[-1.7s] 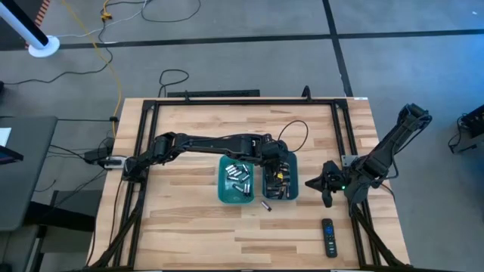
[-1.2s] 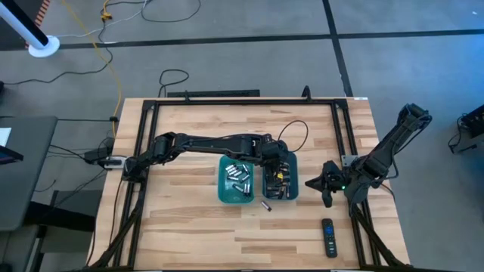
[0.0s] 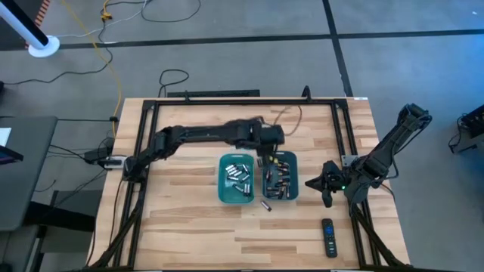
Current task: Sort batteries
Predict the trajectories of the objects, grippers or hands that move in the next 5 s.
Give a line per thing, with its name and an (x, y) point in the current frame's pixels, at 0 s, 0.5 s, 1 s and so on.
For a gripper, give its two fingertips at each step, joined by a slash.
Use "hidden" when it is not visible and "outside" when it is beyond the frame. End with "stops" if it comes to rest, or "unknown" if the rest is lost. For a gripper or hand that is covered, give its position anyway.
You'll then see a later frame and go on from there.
silver and black battery: (275, 161) (266, 144) (258, 130) (259, 132) (259, 136) (259, 136) (259, 135) (259, 134) (262, 131) (261, 134) (261, 140)
robot's left gripper: (268, 138)/(269, 146) (248, 121)/(250, 128) (246, 133)/(248, 139) (249, 136)/(252, 141) (247, 139)/(249, 144) (246, 137)/(248, 143) (246, 137)/(246, 138) (247, 137)/(247, 138) (249, 133)/(250, 135) (251, 127)/(252, 128) (253, 140)/(254, 141)

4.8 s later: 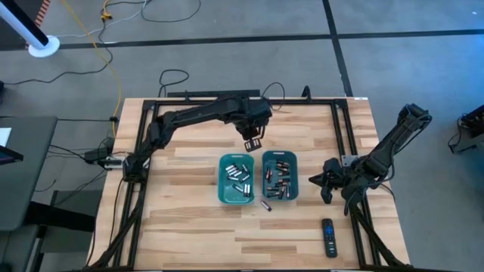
silver and black battery: (260, 135) hidden hidden hidden hidden hidden hidden (233, 182) stops
robot's left gripper: (252, 131)/(252, 133) (249, 158)/(250, 159) (237, 170)/(237, 172) (237, 175)/(238, 177) (237, 175)/(239, 178) (236, 173)/(240, 179) (232, 160)/(236, 166) (213, 170)/(216, 177) (211, 171)/(213, 178) stops
robot's right gripper: (309, 181)/(309, 179) (309, 181)/(309, 179) (309, 181)/(309, 179) (309, 180)/(309, 179) (309, 180)/(309, 179) (309, 180)/(309, 179) (309, 181)/(309, 179) (309, 181)/(309, 179) (309, 181)/(309, 179) (309, 183)/(309, 183) (317, 197)/(317, 197)

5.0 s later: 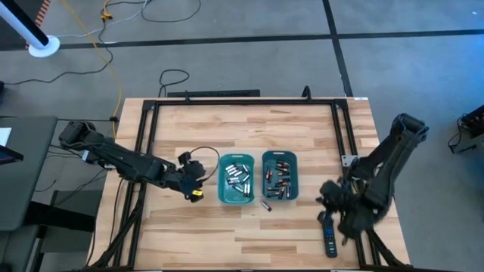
silver and black battery: (266, 206) (266, 206) (266, 206) (265, 204) (263, 202) (262, 202) (262, 201) (261, 195) stops
robot's left gripper: (207, 171)/(209, 178) (193, 165)/(194, 171) (191, 170)/(191, 177) stops
robot's right gripper: (317, 197)/(317, 197) (300, 227)/(300, 227) (269, 221)/(273, 218) (260, 214)/(268, 208) (252, 220)/(259, 213) (261, 226)/(268, 220) (257, 214)/(264, 208) (253, 203)/(260, 198) (257, 212)/(263, 206) (273, 205)/(277, 204) (274, 205)/(274, 205)

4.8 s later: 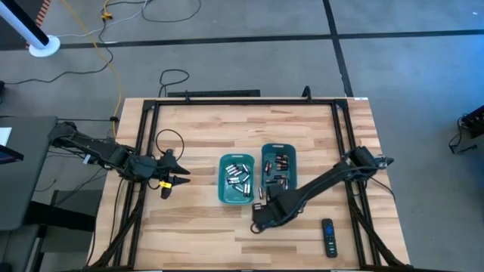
dark blue bin: (279, 168) (279, 166) (279, 159) stops
robot's right gripper: (273, 207)/(274, 207) (277, 196)/(277, 196) (274, 183)/(274, 183) (267, 190)/(270, 190) (261, 193)/(266, 193) (257, 194)/(263, 193) (258, 194)/(263, 194) (259, 195)/(262, 194) (261, 194)/(263, 193) (263, 193)/(265, 193) (253, 184)/(255, 183)

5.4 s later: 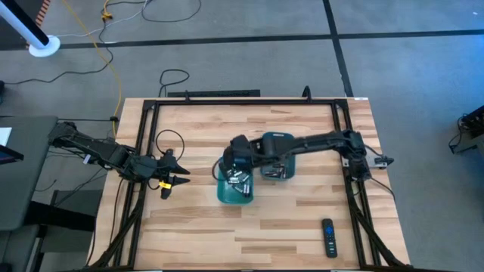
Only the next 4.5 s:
dark blue bin: (278, 156) (278, 156) (278, 156) (274, 162) (271, 165) stops
robot's left gripper: (190, 173)/(190, 180) (191, 171)/(191, 177) (191, 170)/(191, 177) (191, 170)/(191, 177) (191, 170)/(191, 177) (191, 170)/(191, 177) (191, 170)/(191, 177) (191, 169)/(191, 176) (191, 168)/(192, 174) (194, 163)/(194, 171)
robot's right gripper: (233, 163)/(235, 162) (240, 167)/(242, 166) (235, 177)/(237, 176) (232, 189)/(234, 188) (234, 182)/(237, 180) (233, 183)/(238, 180) (232, 178)/(237, 175) (264, 173)/(267, 167) (282, 183)/(285, 177) (287, 176)/(289, 170)

